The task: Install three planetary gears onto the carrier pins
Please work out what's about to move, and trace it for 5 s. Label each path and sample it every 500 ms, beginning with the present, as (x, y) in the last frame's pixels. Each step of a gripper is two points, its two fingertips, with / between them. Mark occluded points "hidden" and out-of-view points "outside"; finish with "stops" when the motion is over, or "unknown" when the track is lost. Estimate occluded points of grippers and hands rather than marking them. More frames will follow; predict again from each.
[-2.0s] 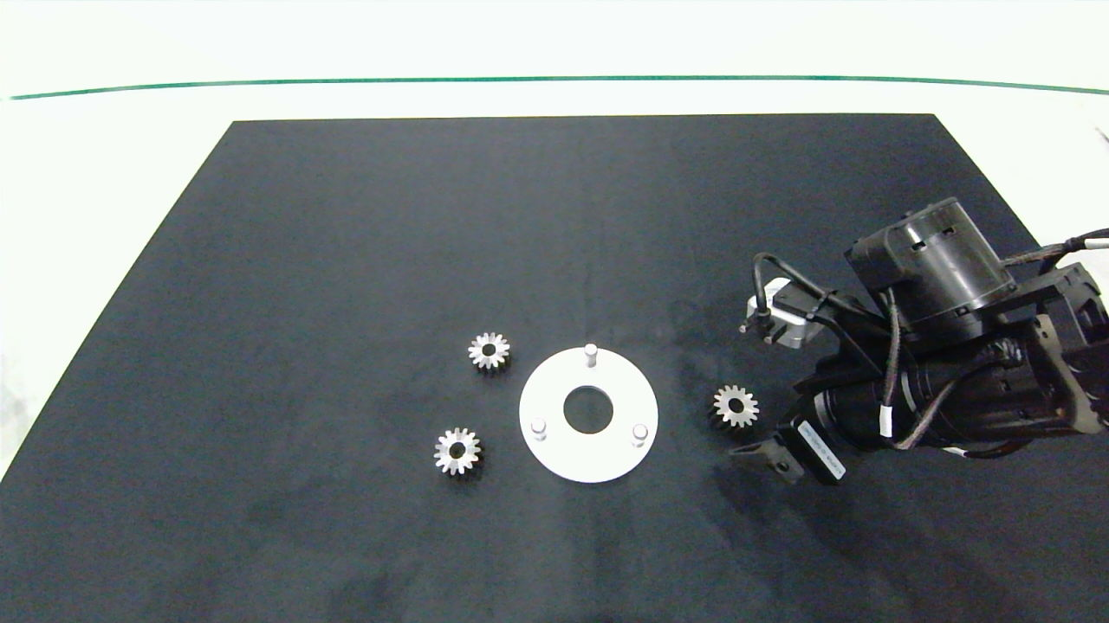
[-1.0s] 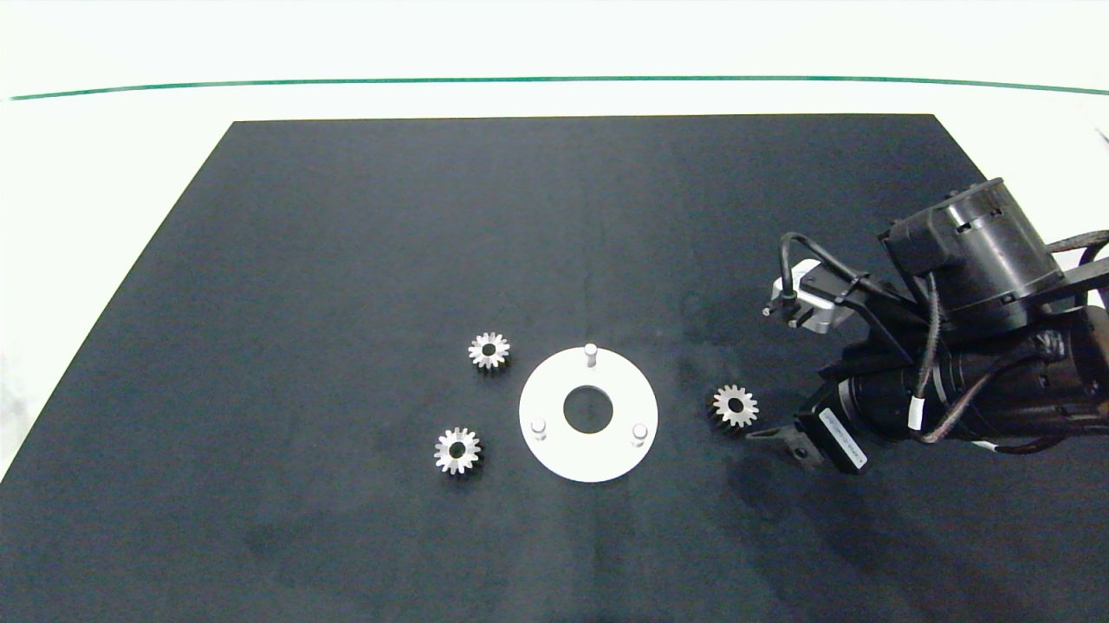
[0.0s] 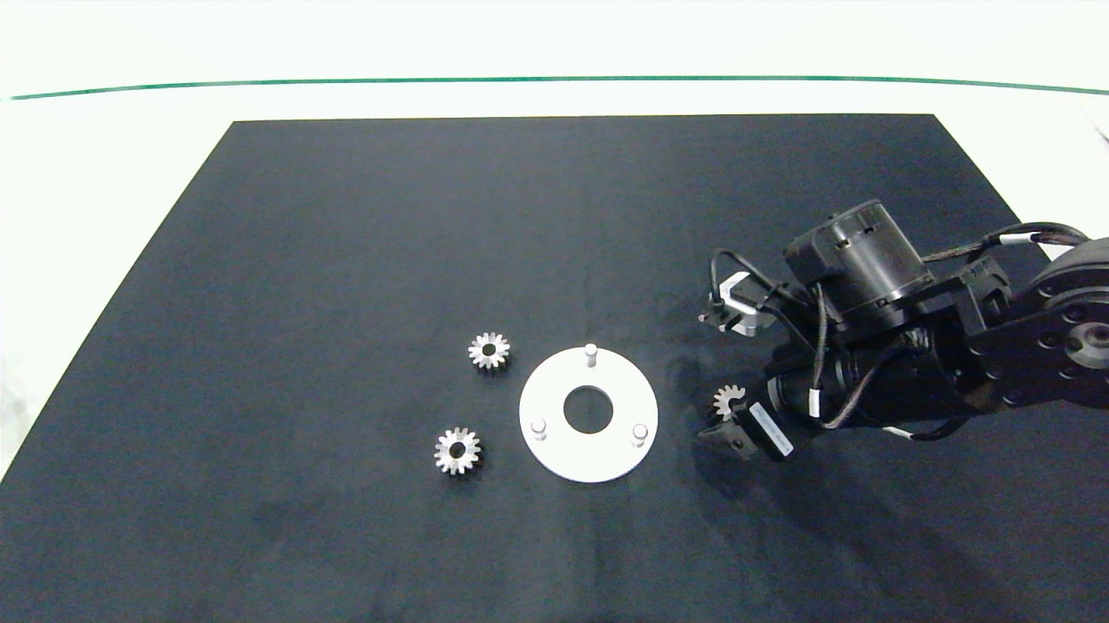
small silver gear: (735, 407) (735, 407) (734, 406) (733, 405) (731, 405) (730, 405) (730, 396) (737, 378) (726, 374) (694, 388) (671, 398)
robot's right gripper: (706, 429)/(770, 371) (701, 430)/(760, 376) (701, 425)/(749, 381) (706, 421)/(744, 385) (709, 417)/(738, 390) (713, 411)/(732, 393) (718, 403)/(728, 394) (734, 386)/(743, 378) (713, 370)/(723, 360) (674, 395)/(683, 383) (661, 401)/(670, 390)

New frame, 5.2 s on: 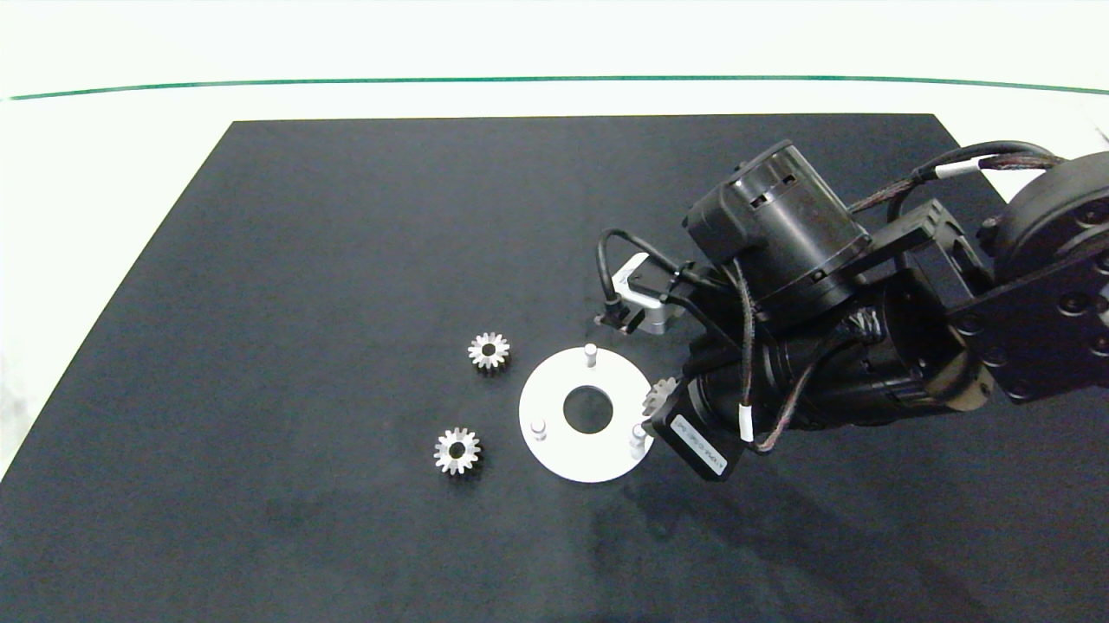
small silver gear: (665, 401) (656, 407) (643, 408) (643, 416) (638, 422) stops
robot's right gripper: (656, 405)/(665, 393) (646, 410)/(655, 398) (633, 410)/(642, 398) (633, 418)/(642, 406) (626, 424)/(634, 413) stops

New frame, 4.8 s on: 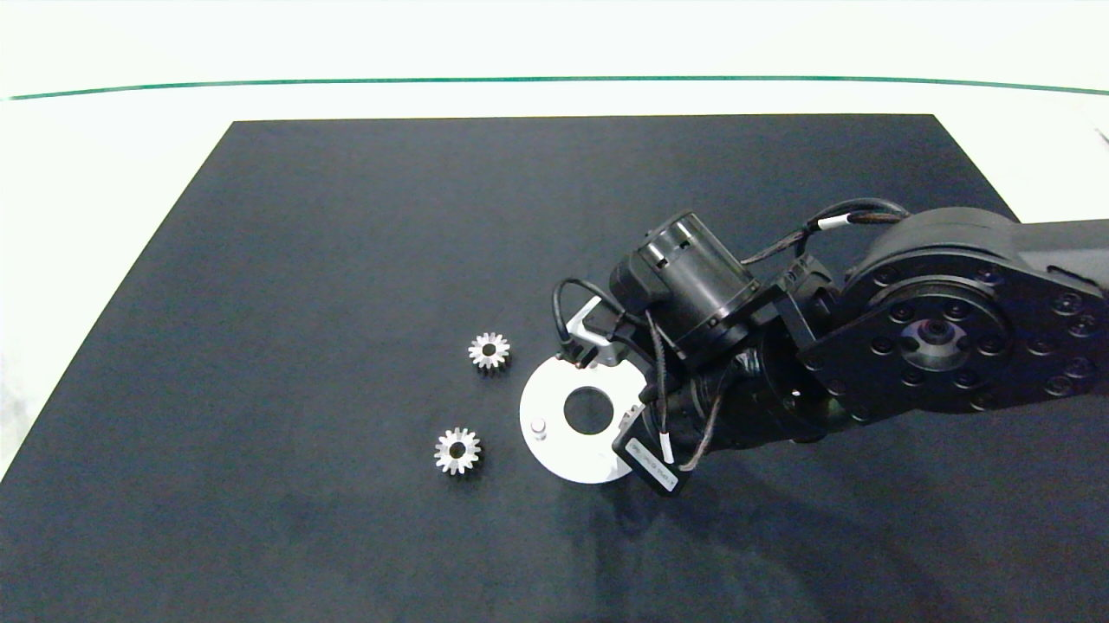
robot's left gripper: outside outside outside outside outside outside/(105, 545) (241, 409)/(327, 494) (382, 409)/(459, 493) (424, 414)/(494, 497) (447, 415)/(511, 496) (444, 404)/(504, 485)
robot's right gripper: (631, 429)/(640, 418) (632, 432)/(640, 421) (605, 472)/(664, 390) (604, 471)/(664, 389) (698, 359)/(782, 295) (961, 247)/(1095, 217) outside outside outside outside outside

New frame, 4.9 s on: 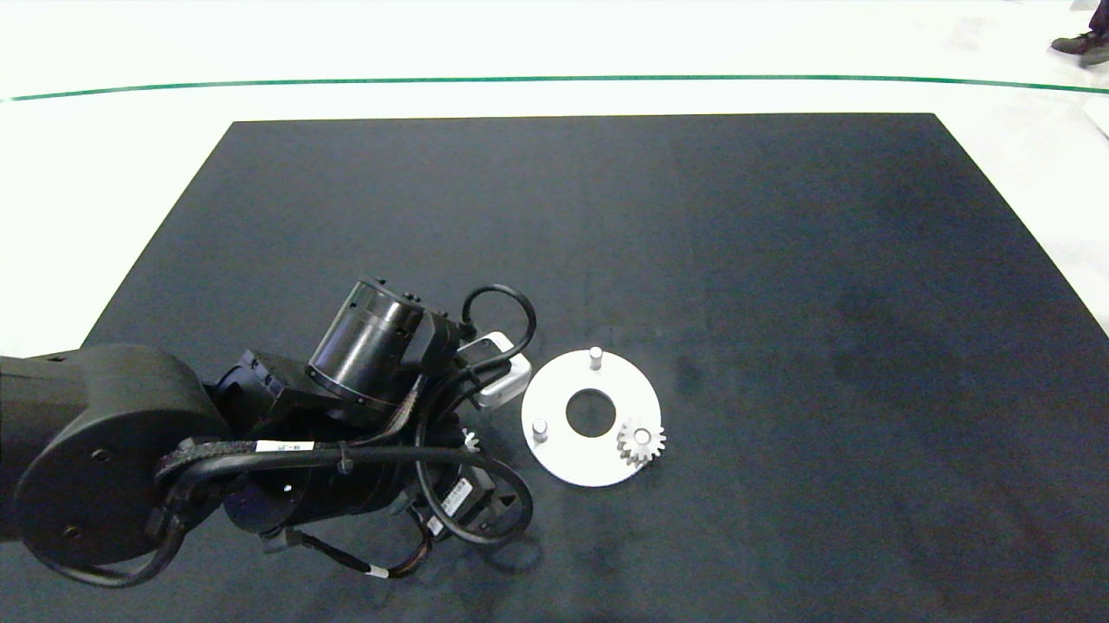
small silver gear: (456, 452) (457, 450) (457, 450) (457, 450) (458, 450) (460, 450) (462, 453) (463, 453) (469, 448) (488, 433) (491, 428)
robot's left gripper: (446, 407)/(506, 489) (429, 406)/(486, 485) (424, 414)/(475, 488) (433, 420)/(477, 482) (439, 429)/(473, 479) (444, 435)/(470, 473) (449, 441)/(466, 465) (452, 450)/(460, 462) (463, 446)/(466, 449) (482, 430)/(484, 433) (480, 429)/(483, 432)

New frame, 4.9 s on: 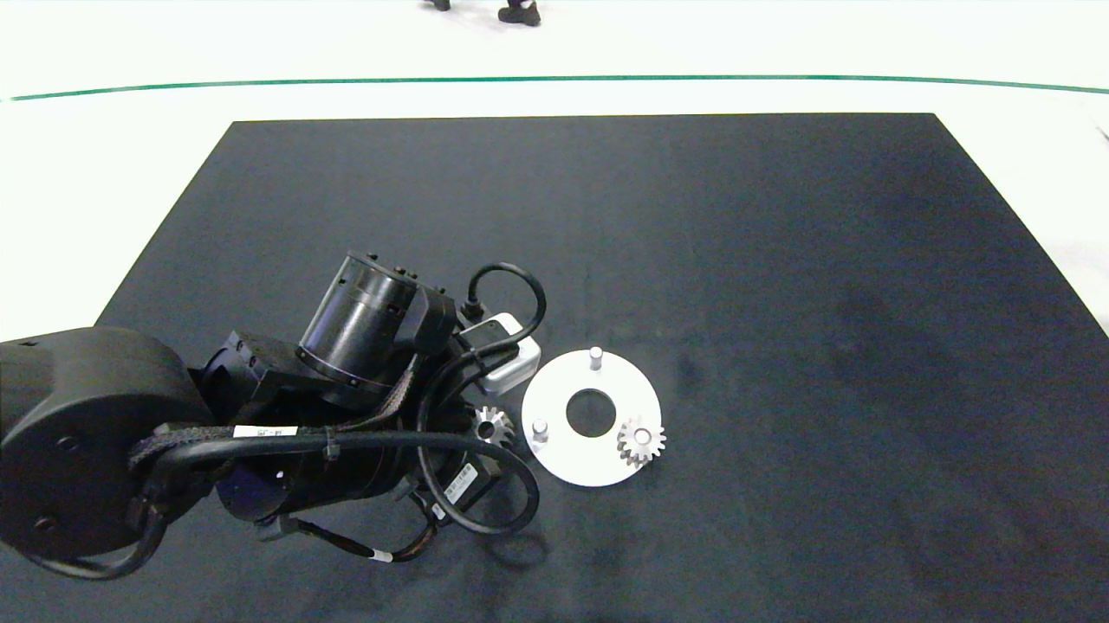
small silver gear: (490, 427) (494, 431) (515, 423) (532, 417) (538, 418) stops
robot's left gripper: (482, 427)/(484, 430) (484, 427)/(486, 430) (495, 422)/(497, 425) (530, 419)/(532, 422) stops

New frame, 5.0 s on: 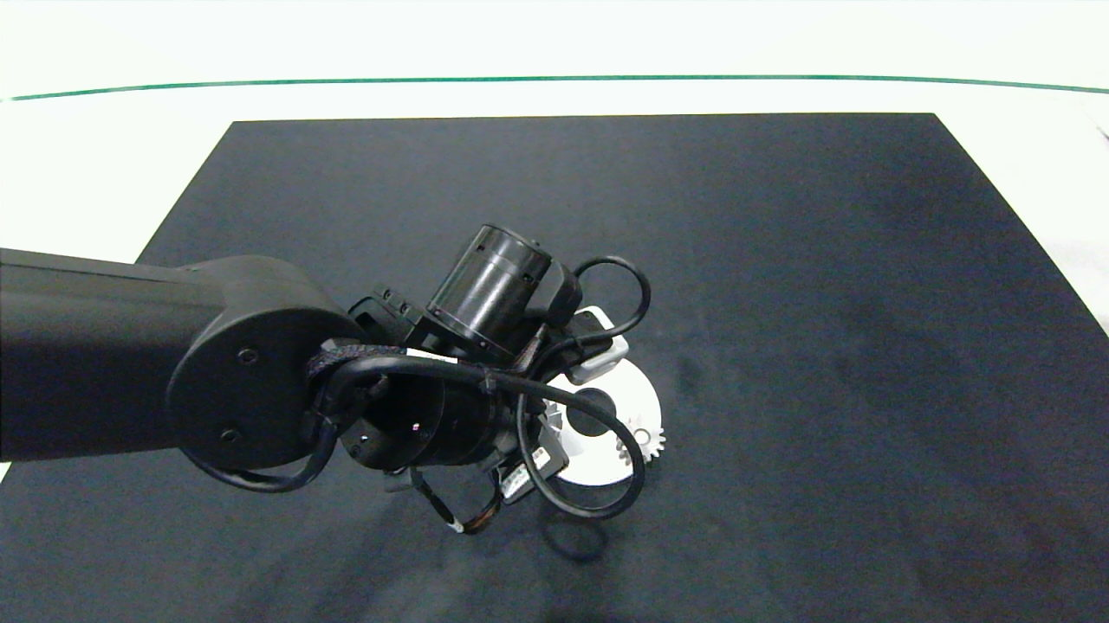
robot's left gripper: (533, 414)/(535, 417) (503, 375)/(557, 466) (489, 361)/(547, 453) (411, 325)/(489, 405) (419, 298)/(502, 356) (423, 310)/(503, 368) (422, 315)/(502, 374) (424, 313)/(502, 370) (447, 313)/(521, 368) (450, 329)/(522, 384) (453, 325)/(529, 377)

